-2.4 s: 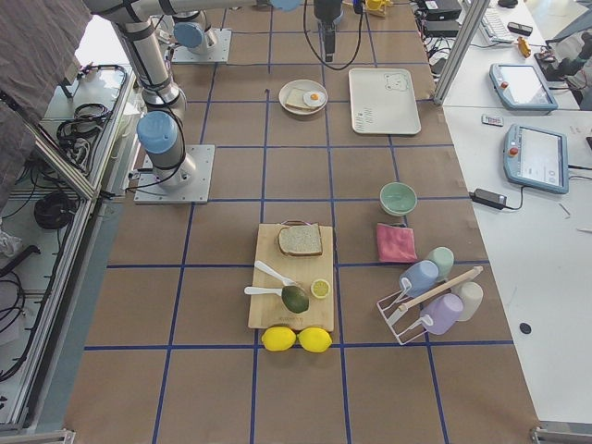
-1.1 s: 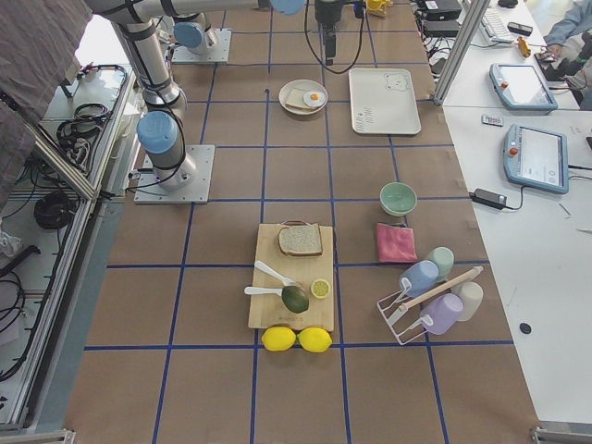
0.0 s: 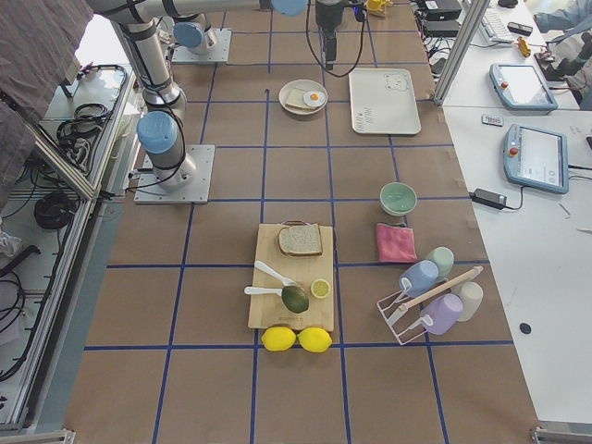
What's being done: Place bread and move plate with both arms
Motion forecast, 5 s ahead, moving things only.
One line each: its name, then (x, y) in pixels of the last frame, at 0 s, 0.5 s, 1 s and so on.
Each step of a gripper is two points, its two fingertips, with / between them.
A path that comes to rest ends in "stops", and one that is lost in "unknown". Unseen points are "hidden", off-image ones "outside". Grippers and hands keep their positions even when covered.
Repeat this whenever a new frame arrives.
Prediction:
robot's right gripper: (327, 52)/(330, 69) (326, 53)/(329, 69) (326, 53)/(328, 70) (329, 79)/(331, 98) (324, 136)/(323, 159) (313, 209)/(314, 236) (304, 233)/(306, 260) (302, 240)/(303, 263) (301, 247)/(301, 260) (300, 253)/(300, 255) (302, 250)/(302, 252)

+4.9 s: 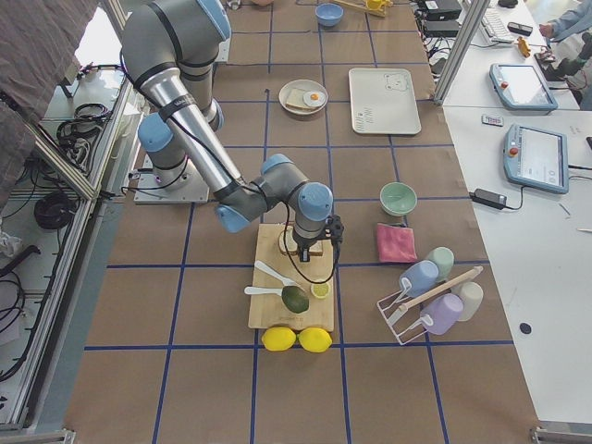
slice of bread: (301, 241) (311, 211) (317, 147) (315, 92) (307, 83) (300, 87) (298, 92) stops
robot's left gripper: outside outside outside outside outside outside/(315, 1) outside/(318, 5) (320, 2)/(323, 14) (321, 29)/(324, 39) (311, 57)/(313, 65) (302, 72)/(303, 79)
robot's right gripper: (301, 252)/(301, 254) (308, 232)/(308, 234) (324, 150)/(325, 151) (315, 85)/(315, 86) (308, 81)/(308, 82) (299, 91)/(299, 92) (296, 95)/(296, 97) (314, 74)/(315, 89) (332, 54)/(336, 74) (332, 52)/(340, 71) (331, 51)/(339, 69)

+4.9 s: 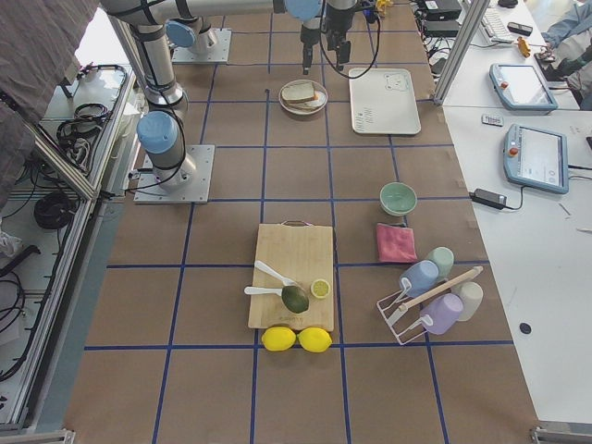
slice of bread: (298, 92) (298, 92) (299, 91) (305, 87) (311, 82) (330, 72) (350, 77) (369, 84) (377, 90) stops
round plate with toast and egg: (303, 97) (303, 97) (305, 96) (311, 92) (316, 88) (335, 77) (354, 81) (373, 88) (381, 94) stops
robot's left gripper: (304, 68)/(305, 76) (299, 77)/(299, 84) (298, 82)/(298, 86) (300, 83)/(300, 84) (311, 72)/(311, 72) (327, 63)/(327, 63) (354, 65)/(354, 65) (370, 75)/(370, 75) (372, 81)/(373, 81) (368, 73)/(374, 77) (357, 40)/(362, 49)

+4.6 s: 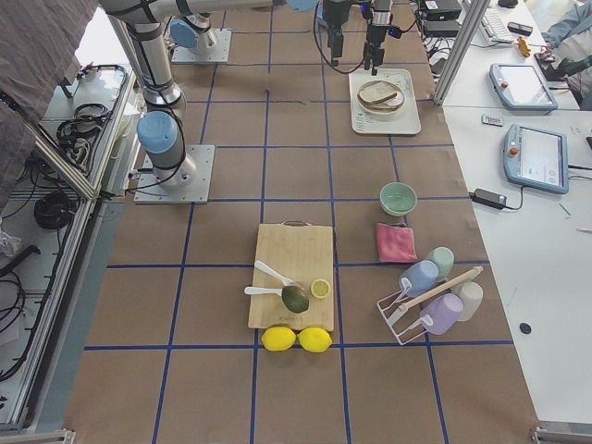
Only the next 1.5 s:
robot's left gripper: (366, 70)/(373, 74) (355, 33)/(360, 43) outside/(344, 10) outside

